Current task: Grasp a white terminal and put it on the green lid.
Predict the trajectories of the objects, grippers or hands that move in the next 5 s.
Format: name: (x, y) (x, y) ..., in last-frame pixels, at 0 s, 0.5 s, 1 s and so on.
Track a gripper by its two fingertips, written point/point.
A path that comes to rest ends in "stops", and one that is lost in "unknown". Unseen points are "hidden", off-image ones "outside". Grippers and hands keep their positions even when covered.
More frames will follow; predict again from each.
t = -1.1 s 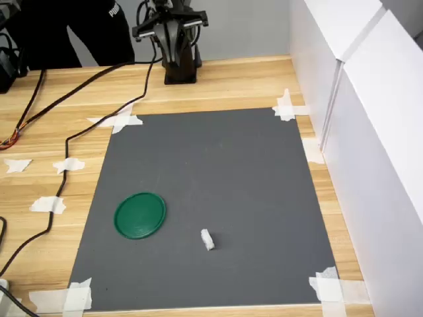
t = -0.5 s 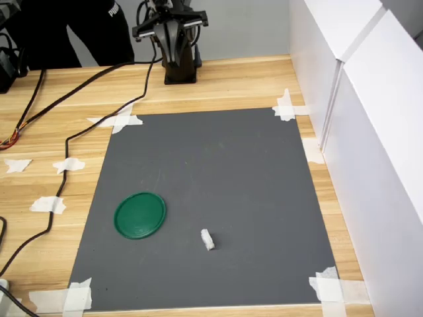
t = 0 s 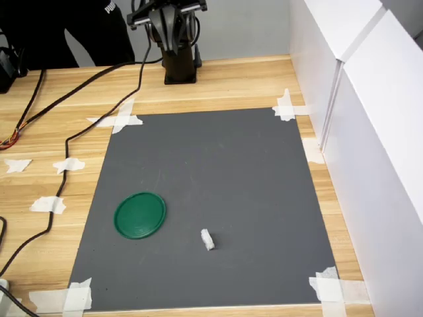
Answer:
gripper: (172, 57)/(172, 57) (171, 50)/(171, 50) (171, 52)/(164, 54) (171, 76)/(119, 96) (160, 112)/(100, 133) (193, 166)/(146, 191) (215, 192)/(175, 217) (208, 220)/(171, 243) (204, 227)/(166, 248) (223, 222)/(188, 246) (219, 227)/(182, 250)

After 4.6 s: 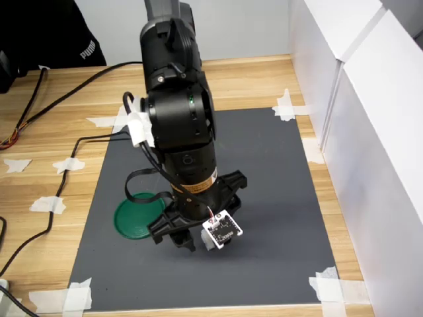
white terminal: (208, 239) (208, 239) (208, 239) hidden hidden (196, 216) (135, 201) hidden hidden (139, 204) (139, 204)
gripper: (223, 222)/(187, 246) (220, 226)/(184, 250) (220, 226)/(186, 250) (220, 231)/(188, 254) (211, 237)/(206, 241) (197, 205)/(192, 209) (140, 197)/(133, 201) (142, 195)/(137, 198) (139, 202)/(133, 205) (149, 198)/(126, 211) (142, 129)/(120, 135)

